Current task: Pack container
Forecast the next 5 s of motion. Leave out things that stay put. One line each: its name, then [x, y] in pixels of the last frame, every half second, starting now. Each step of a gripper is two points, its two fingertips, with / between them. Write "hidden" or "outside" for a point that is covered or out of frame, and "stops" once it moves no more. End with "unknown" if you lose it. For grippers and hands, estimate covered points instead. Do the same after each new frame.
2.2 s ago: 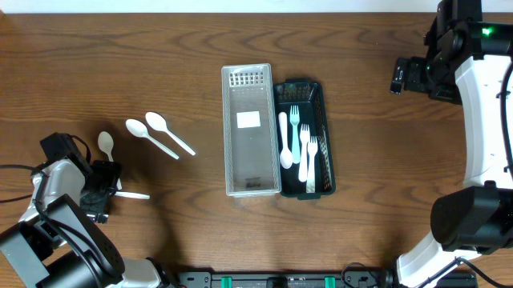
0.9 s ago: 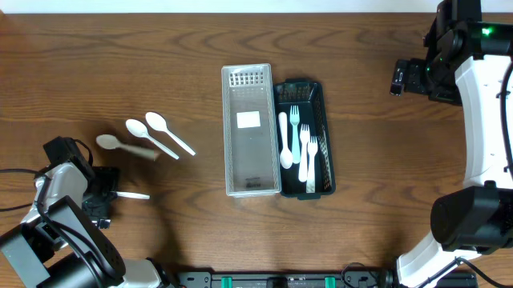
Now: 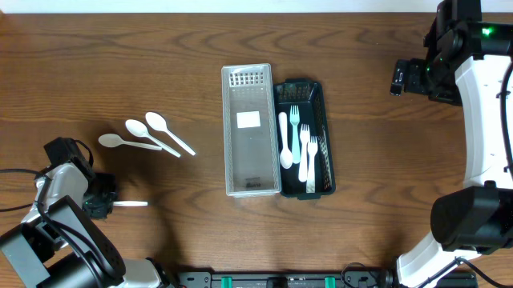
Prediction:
white plastic spoon: [117, 203] [117, 208] [123, 164] [198, 143] [246, 137] [251, 147] stops
robot's left gripper: [106, 207]/[108, 199] [108, 207]/[109, 206] [114, 153]/[115, 153] [221, 104]/[222, 104] [245, 125]/[247, 126] [233, 120]/[256, 126] [98, 105]/[126, 86] [94, 149]/[110, 121] [109, 157]/[122, 132] [112, 159]/[126, 134] [114, 158]/[126, 136]
robot's right gripper: [396, 89]/[440, 98] [396, 89]/[440, 97] [396, 89]/[440, 97] [396, 91]/[440, 99] [396, 91]/[440, 100] [396, 93]/[440, 101] [395, 97]/[440, 105] [395, 97]/[440, 105] [395, 99]/[440, 107] stops

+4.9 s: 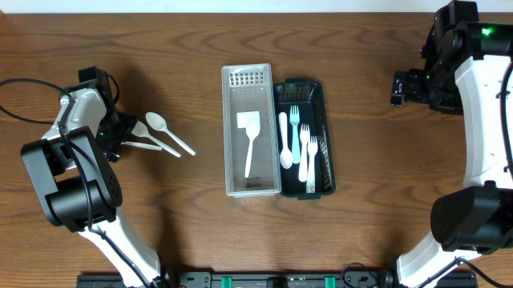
white plastic spoon: [129, 143] [129, 147] [127, 152] [126, 154] [126, 156] [142, 144] [162, 128] [238, 128] [251, 147] stops
robot's left gripper: [113, 159]/[126, 134] [118, 154]/[123, 145] [121, 151]/[121, 150] [121, 152]/[121, 151] [121, 153]/[121, 153] [111, 141]/[111, 140] [155, 116]/[156, 116] [239, 112]/[240, 112] [247, 131]/[255, 132] [233, 122]/[250, 125] [109, 104]/[138, 87]

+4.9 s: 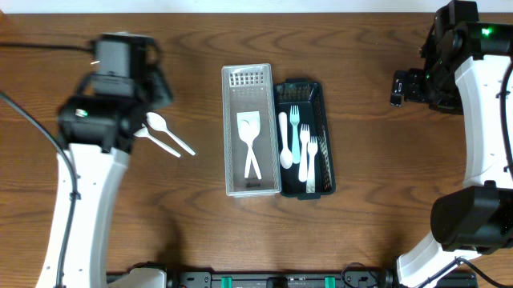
white plastic spoon: [152, 138] [152, 138] [152, 138] [152, 138] [152, 138] [152, 139] [153, 141] [164, 142] [220, 141] [256, 143] [261, 151]
robot's left gripper: [116, 96]/[148, 82] [124, 134]/[151, 113] [132, 150]/[158, 129] [130, 157]/[155, 137] [135, 148]/[157, 129] [146, 140]/[153, 134] [148, 139]/[151, 136] [155, 120]/[155, 120] [240, 108]/[242, 108] [240, 135]/[259, 136] [191, 91]/[220, 90]

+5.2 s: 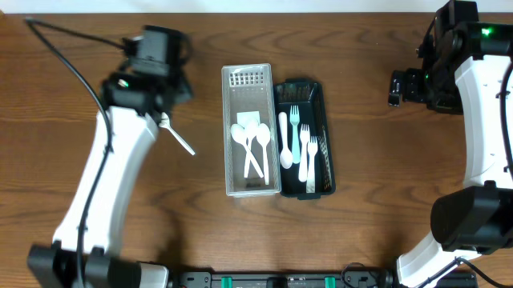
white plastic spoon: [172, 131] [172, 132] [171, 132] [170, 133] [172, 123] [221, 113] [248, 120] [250, 136] [250, 142] stops
robot's left gripper: [142, 94]/[171, 83] [150, 129]/[171, 114] [159, 137]/[179, 123] [165, 136]/[172, 131] [165, 132]/[165, 132] [232, 105]/[233, 105] [253, 131]/[258, 132] [214, 100]/[249, 106] [119, 67]/[163, 55] [95, 80]/[142, 64] [110, 166]/[157, 154]
robot's right gripper: [391, 102]/[435, 109] [391, 102]/[435, 109] [391, 102]/[435, 109] [391, 102]/[435, 109] [391, 100]/[435, 107] [391, 99]/[435, 106] [391, 99]/[435, 106] [391, 88]/[435, 95] [360, 20]/[405, 19] [384, 46]/[429, 47] [399, 135]/[450, 139]

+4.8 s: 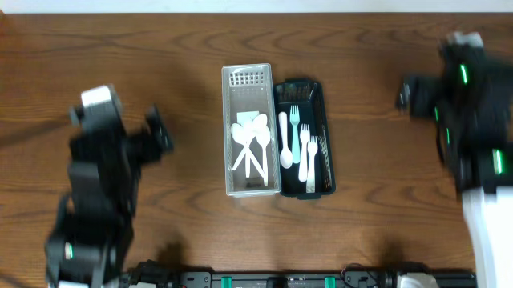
robot's left gripper: [103, 125]/[152, 112] [119, 200]/[163, 189] [94, 207]/[139, 189] [92, 208]/[137, 189] [92, 208]/[137, 189] [92, 208]/[137, 189] [92, 208]/[137, 189] [92, 208]/[137, 189] [93, 209]/[138, 190] [126, 167]/[171, 165] [152, 160]/[194, 167]
robot's right gripper: [404, 80]/[457, 83] [388, 185]/[435, 189] [385, 201]/[430, 205] [385, 201]/[430, 205] [385, 192]/[432, 194] [367, 162]/[413, 154] [361, 165]/[405, 155] stops

